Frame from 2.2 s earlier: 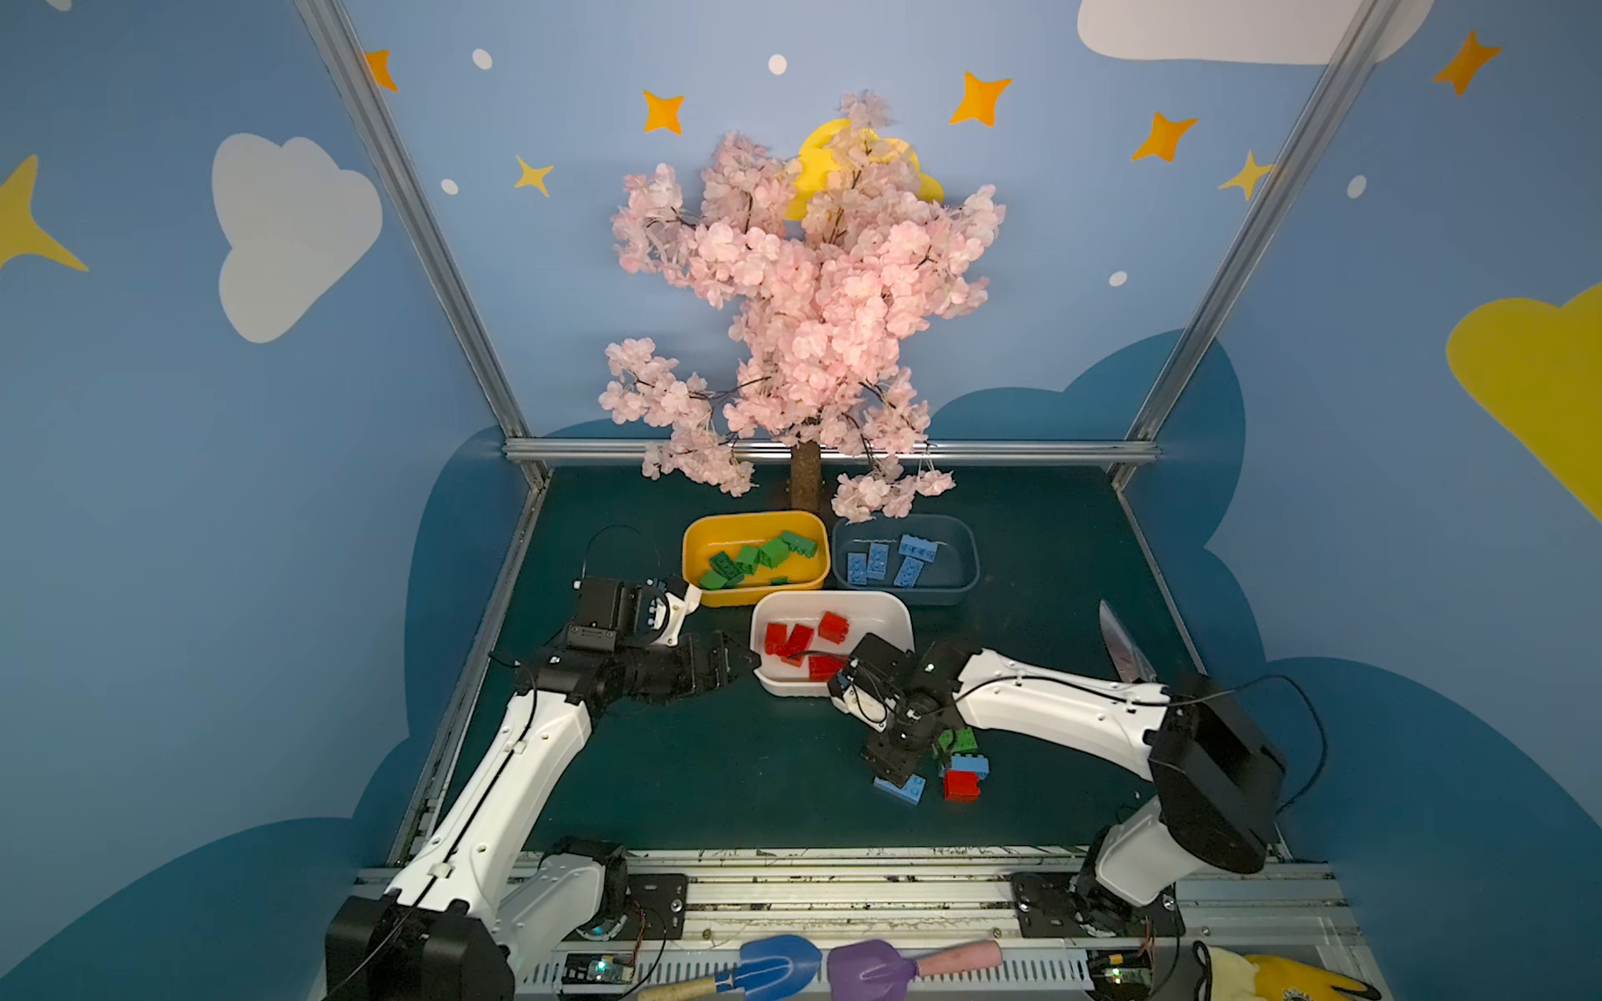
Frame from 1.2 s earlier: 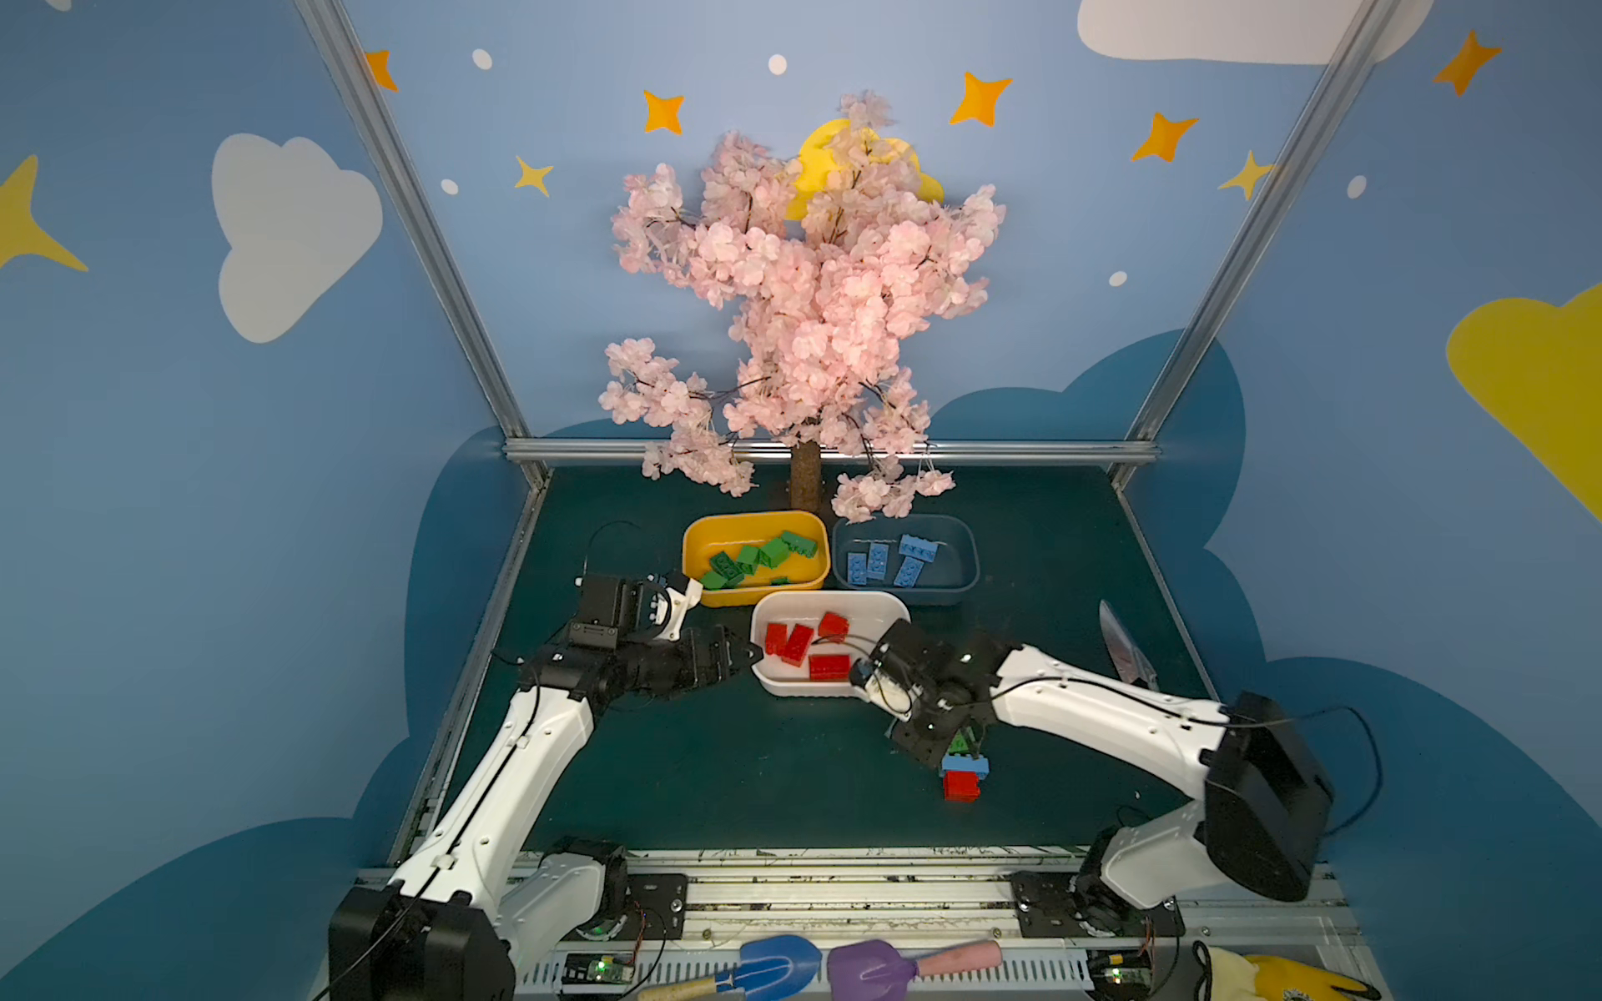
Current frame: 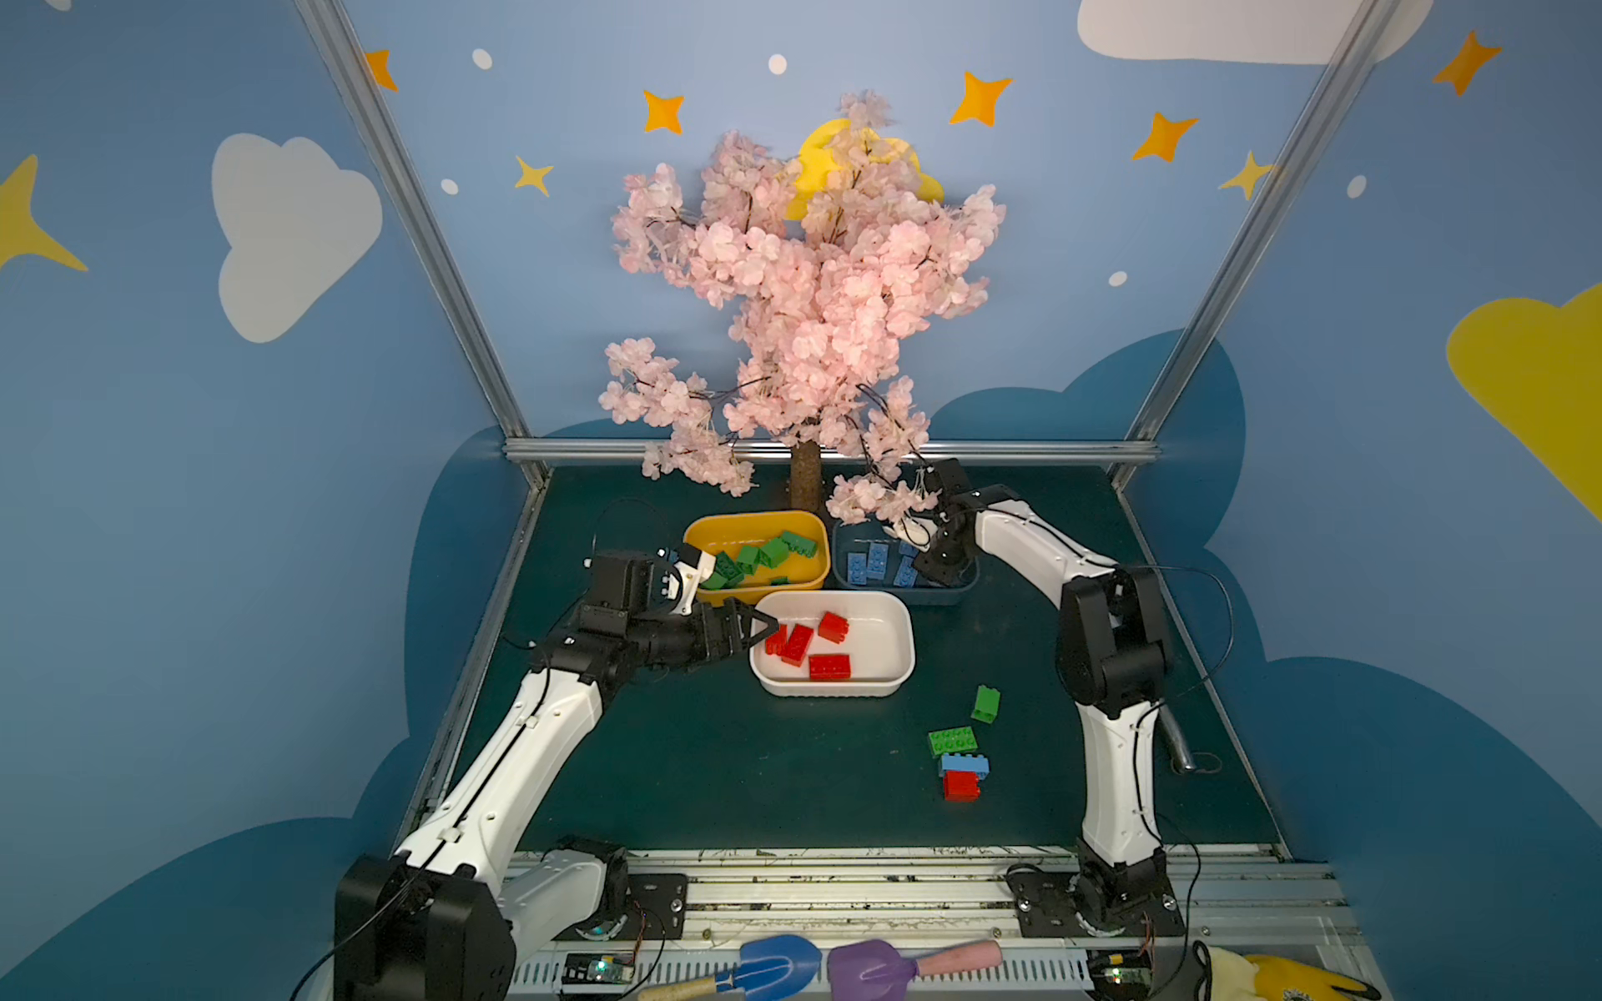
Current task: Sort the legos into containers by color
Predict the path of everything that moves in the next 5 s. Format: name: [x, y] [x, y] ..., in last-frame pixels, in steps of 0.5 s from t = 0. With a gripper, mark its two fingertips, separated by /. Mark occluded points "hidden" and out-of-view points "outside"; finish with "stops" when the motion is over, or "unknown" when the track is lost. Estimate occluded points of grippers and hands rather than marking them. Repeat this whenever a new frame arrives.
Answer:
long green lego brick: [951, 741] [951, 741] [951, 741] [951, 741] [950, 742] [949, 743] [925, 698] [884, 623] [822, 571] hidden [796, 548]
left gripper: [776, 618]/[776, 631] [776, 624]/[776, 635] [778, 630]/[778, 640] [778, 632]/[778, 642] [778, 636]/[778, 646] [778, 640]/[778, 650] [770, 638]/[770, 648] [757, 634]/[757, 644] stops
right gripper: [929, 576]/[946, 566] [935, 641]/[938, 618] [952, 718]/[946, 684] [961, 742]/[942, 709] [967, 758]/[936, 724] [967, 756]/[940, 728] [940, 706]/[920, 684] [895, 631]/[879, 610] [827, 581]/[817, 560] [795, 568]/[786, 542] [807, 573]/[797, 542]

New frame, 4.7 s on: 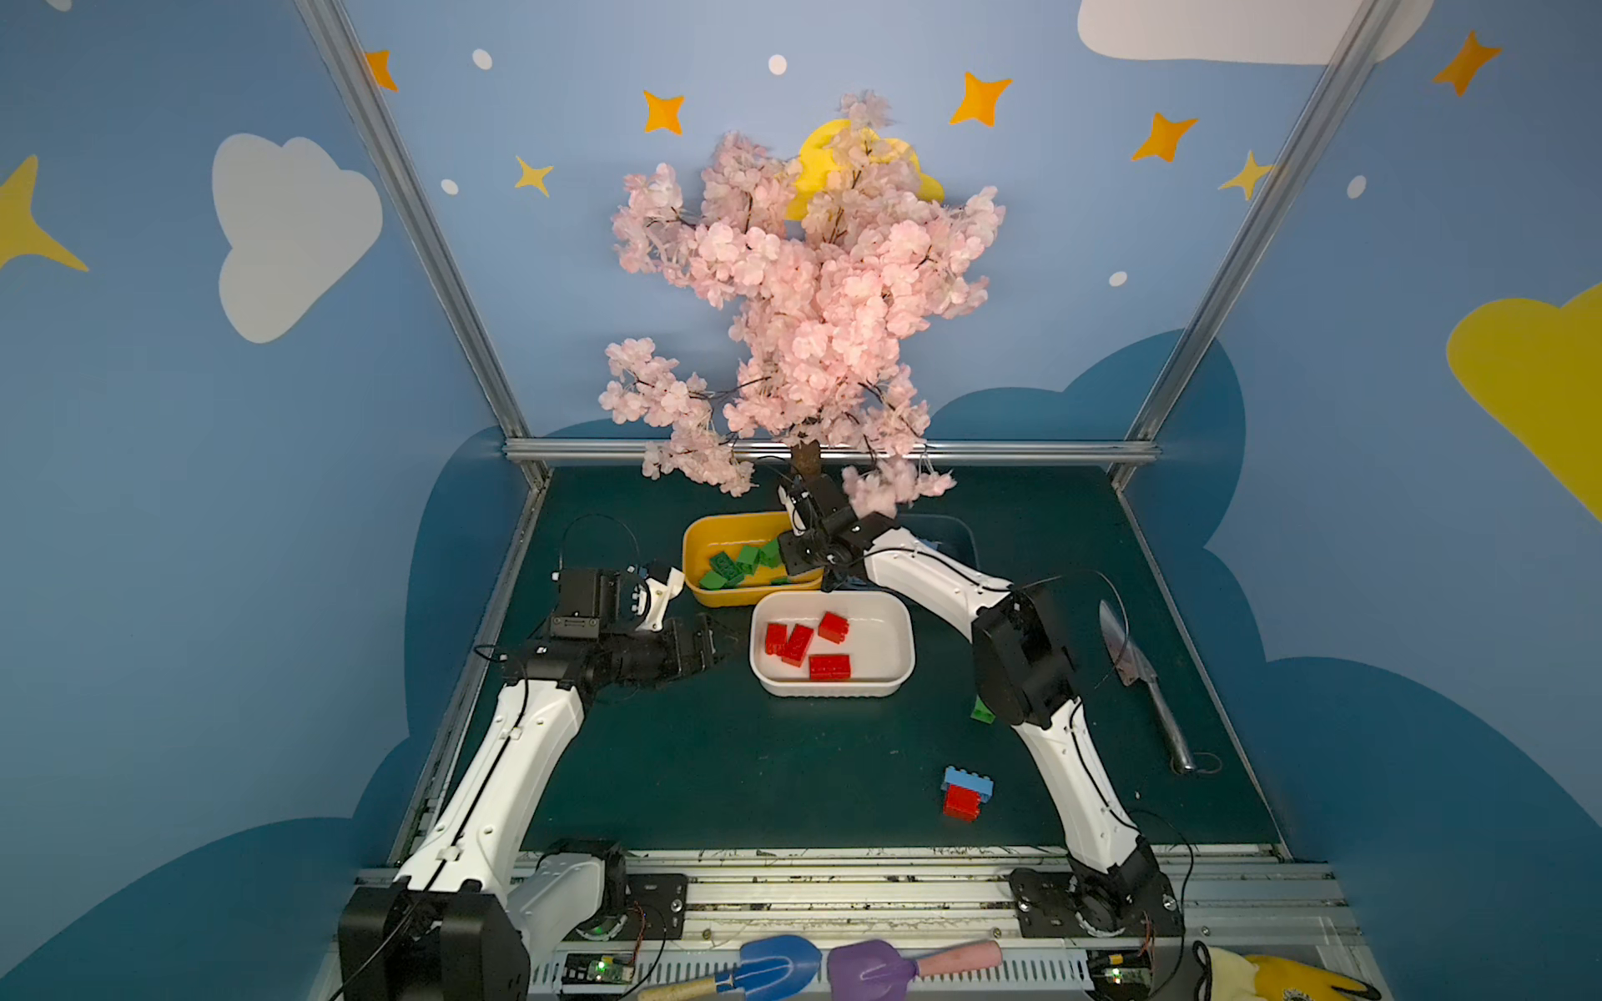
small green lego brick: [986, 703] [986, 703] [986, 703] [986, 703] [986, 702] [986, 701] hidden hidden [748, 551] stops
right gripper: [793, 571]/[784, 541] [818, 576]/[809, 543] [949, 678]/[929, 651] [995, 692]/[972, 666] [1003, 707]/[972, 688] [937, 663]/[914, 646] [839, 601]/[822, 583] [783, 576]/[767, 558] [780, 585]/[760, 560] [887, 650]/[862, 625] [973, 765]/[960, 736]

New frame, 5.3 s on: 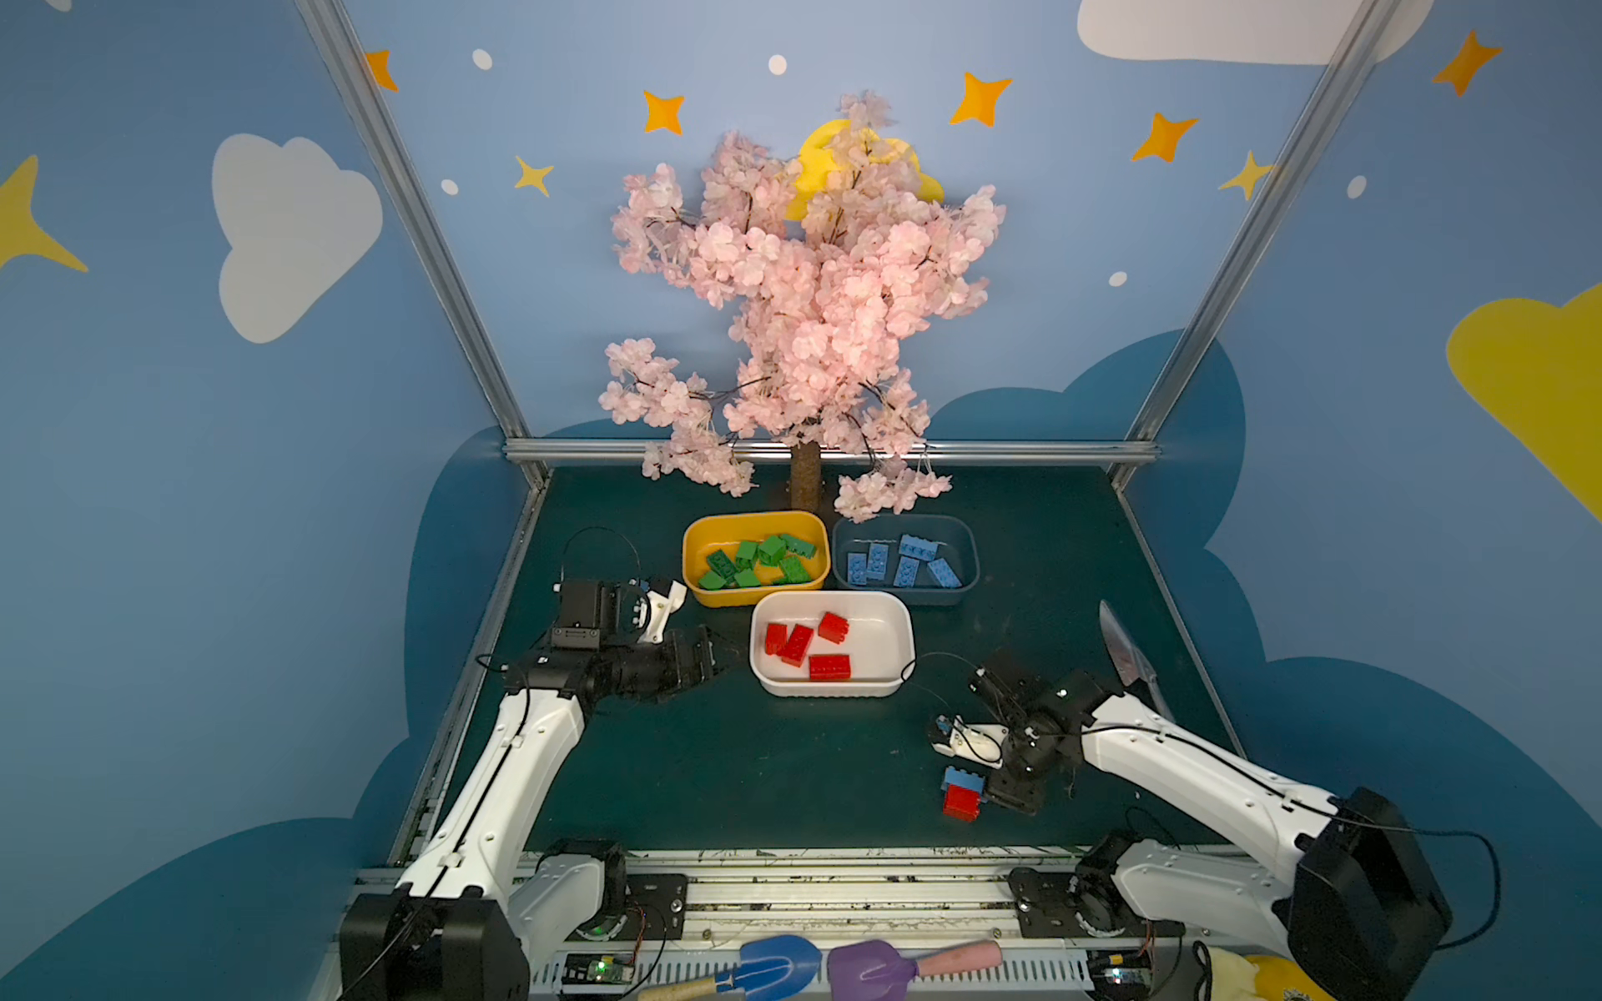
blue lego brick: [969, 783] [966, 773] [968, 733] [969, 693] [940, 569] [898, 550] [896, 551] [896, 551] [896, 551] [896, 551] hidden
red lego brick: [961, 803] [956, 801] [951, 801] [946, 801] [946, 801] [946, 801] [946, 801] [946, 801] [946, 801] [936, 763] [874, 643]
right gripper: [986, 801]/[981, 771] [974, 786]/[976, 763] [972, 747]/[978, 724] [971, 708]/[979, 686] [938, 580]/[948, 564] [909, 558]/[901, 536] [951, 628]/[936, 603] [979, 780]/[964, 751] [959, 821]/[951, 788] [946, 778]/[944, 753] [881, 658]/[879, 633]

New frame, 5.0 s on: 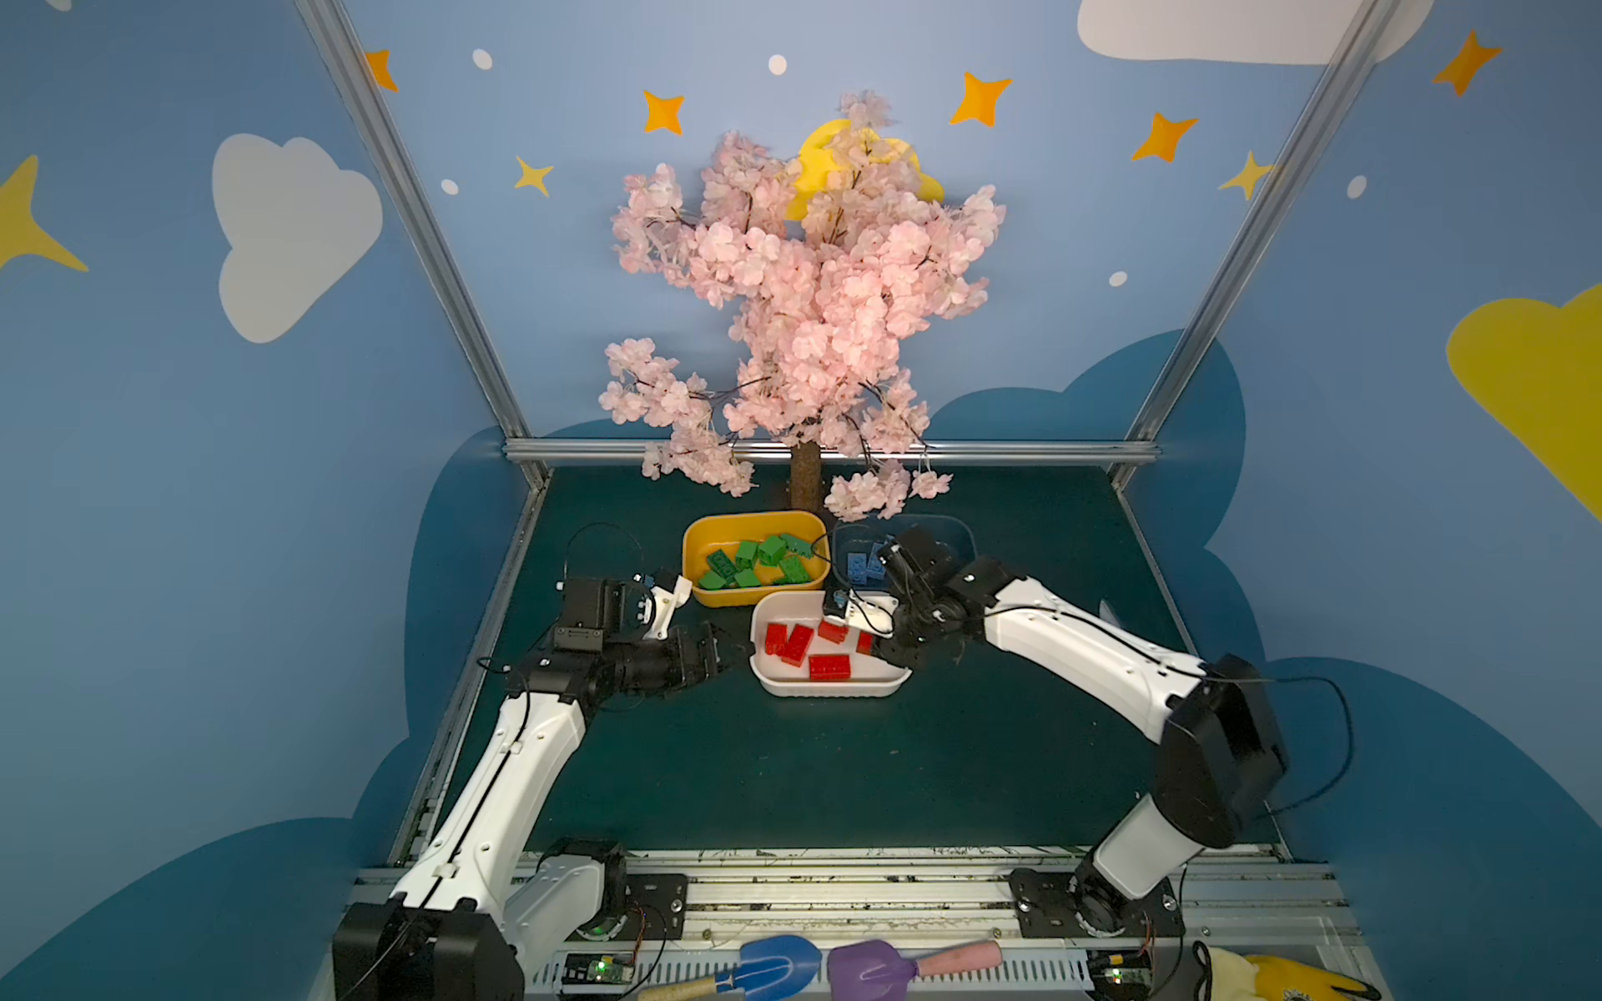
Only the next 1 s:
red lego brick: [874, 643] [824, 641] [824, 641]
left gripper: [753, 643]/[753, 656] [748, 636]/[748, 648] [656, 606]/[663, 643]
right gripper: [881, 658]/[879, 633] [854, 648]/[844, 626] [996, 646]/[981, 613]

